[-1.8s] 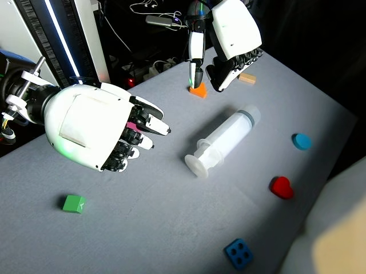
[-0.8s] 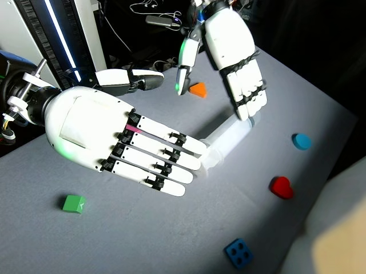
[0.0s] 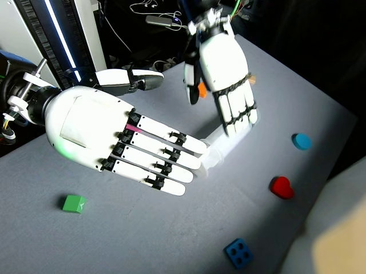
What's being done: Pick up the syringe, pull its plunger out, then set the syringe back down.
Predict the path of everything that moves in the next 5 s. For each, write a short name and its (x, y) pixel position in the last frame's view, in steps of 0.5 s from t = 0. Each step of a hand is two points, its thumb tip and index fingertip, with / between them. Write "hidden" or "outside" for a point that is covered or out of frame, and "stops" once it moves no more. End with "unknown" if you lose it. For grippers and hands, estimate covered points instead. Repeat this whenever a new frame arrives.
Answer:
large translucent syringe: (223, 142) (223, 142) (223, 142) (223, 142) (223, 142) (223, 141) (221, 139) (220, 138) (225, 135) (239, 128) (244, 124)
left robot hand: (163, 79)/(206, 150) (162, 79)/(206, 150) (162, 79)/(206, 150) (162, 79)/(206, 150) (163, 79)/(206, 150) (163, 79)/(206, 150) (162, 81)/(206, 151) (160, 70)/(204, 141) (158, 78)/(204, 147) (153, 84)/(197, 146) (162, 115)/(206, 169)
right robot hand: (193, 103)/(231, 136) (202, 119)/(237, 148) (203, 128)/(236, 157) (204, 136)/(235, 165) (204, 139)/(234, 170) (204, 140)/(232, 170) (202, 138)/(229, 162) (201, 135)/(228, 161) (203, 132)/(232, 160) (217, 122)/(246, 157) (222, 116)/(249, 154)

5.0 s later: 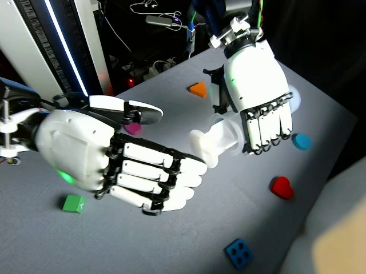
left robot hand: (162, 115)/(206, 169) (184, 110)/(236, 157) (183, 119)/(232, 167) (192, 122)/(240, 166) (206, 118)/(253, 166) (211, 121)/(260, 167) (212, 121)/(261, 165) (212, 121)/(255, 159) (212, 121)/(239, 149) (212, 122)/(223, 138) (207, 127)/(219, 140)

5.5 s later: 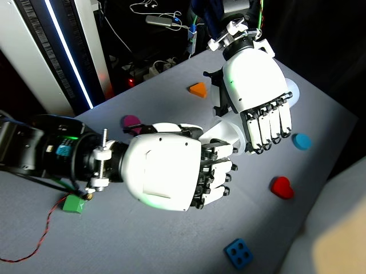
large translucent syringe: (240, 124) (236, 129) (232, 135) (226, 141) (224, 145) (225, 144) (225, 144) (223, 139) (219, 141) (213, 147) (209, 152)
left robot hand: (202, 132)/(216, 142) (196, 139)/(209, 149) (190, 147)/(202, 156) (185, 156)/(195, 167) (182, 162)/(191, 176) (182, 163)/(190, 177) (181, 171)/(229, 211) (187, 147)/(256, 229) (182, 116)/(255, 200) (175, 87)/(250, 161) (167, 71)/(243, 133)
right robot hand: (222, 117)/(250, 153) (223, 117)/(253, 153) (225, 117)/(256, 154) (226, 117)/(257, 154) (227, 116)/(260, 152) (229, 115)/(262, 150) (227, 114)/(260, 148) (225, 114)/(255, 146) (220, 119)/(246, 150) (213, 125)/(237, 155) (207, 131)/(230, 160)

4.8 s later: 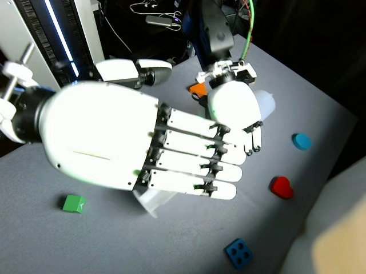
large translucent syringe: (210, 150) (207, 154) (205, 158) (204, 160) (202, 163) (197, 170) (193, 175) stops
left robot hand: (171, 70)/(246, 138) (161, 72)/(238, 127) (159, 71)/(236, 119) (171, 65)/(243, 117) (183, 60)/(249, 114) (184, 62)/(250, 116) (185, 63)/(250, 118) (187, 60)/(252, 120) (188, 61)/(248, 134) (188, 60)/(243, 133) (187, 61)/(230, 121)
right robot hand: (209, 128)/(231, 158) (204, 136)/(228, 164) (201, 141)/(226, 169) (200, 143)/(225, 171) (198, 145)/(224, 174) (188, 151)/(226, 182) (182, 156)/(229, 188) (186, 154)/(231, 185) (202, 147)/(246, 184) (217, 131)/(265, 176) (224, 118)/(275, 160)

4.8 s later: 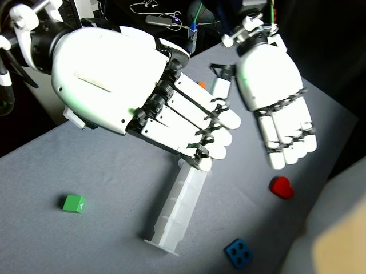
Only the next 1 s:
left robot hand: (189, 58)/(239, 123) (185, 65)/(216, 118) (182, 72)/(193, 112)
right robot hand: (221, 118)/(278, 168) (229, 118)/(269, 148) (236, 118)/(259, 128)

